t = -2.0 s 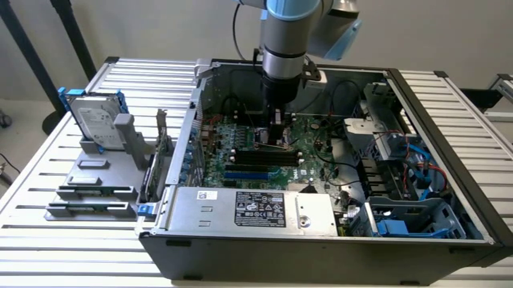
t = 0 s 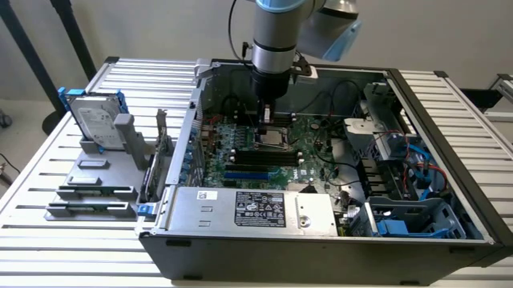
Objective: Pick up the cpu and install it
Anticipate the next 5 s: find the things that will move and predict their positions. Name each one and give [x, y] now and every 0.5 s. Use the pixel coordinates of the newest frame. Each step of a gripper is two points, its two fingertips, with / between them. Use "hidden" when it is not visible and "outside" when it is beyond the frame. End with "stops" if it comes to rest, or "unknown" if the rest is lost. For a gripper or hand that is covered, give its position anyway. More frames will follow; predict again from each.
gripper: [262, 136]/[262, 135] [257, 135]/[257, 135] [254, 135]/[254, 134] [254, 135]/[254, 134] [254, 135]/[254, 134] [254, 134]/[254, 134] [257, 133]/[257, 133] [264, 130]/[264, 129] [273, 126]/[273, 126] [283, 124]/[283, 124] [293, 121]/[293, 121]

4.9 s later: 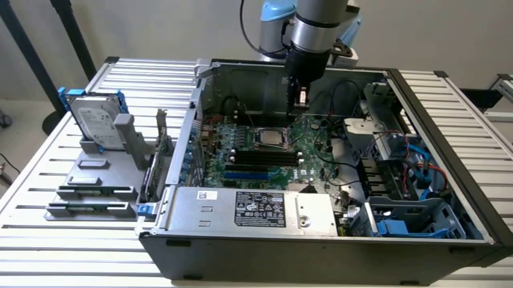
gripper: [291, 122]/[291, 122] [301, 120]/[301, 119] [309, 118]/[309, 118] [313, 118]/[313, 118] [314, 120]/[314, 120] [315, 122]/[315, 122] [314, 126]/[314, 125] [314, 128]/[314, 128] [312, 128]/[312, 128] [308, 128]/[308, 128] [304, 128]/[304, 128]

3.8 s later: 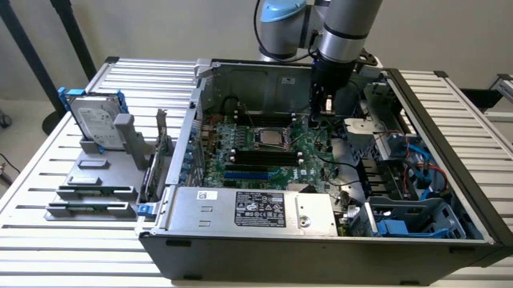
metal CPU socket cover: [295, 130] [293, 130] [291, 129] [289, 128] [286, 128] [279, 131] [272, 135] stops
gripper: [313, 128]/[313, 128] [310, 128]/[310, 128] [306, 128]/[306, 128] [301, 128]/[301, 128] [296, 128]/[296, 128] [291, 128]/[290, 127] [285, 127]/[285, 127] [280, 127]/[280, 127] [274, 127]/[274, 127] [268, 127]/[268, 126] [266, 127]/[266, 127]

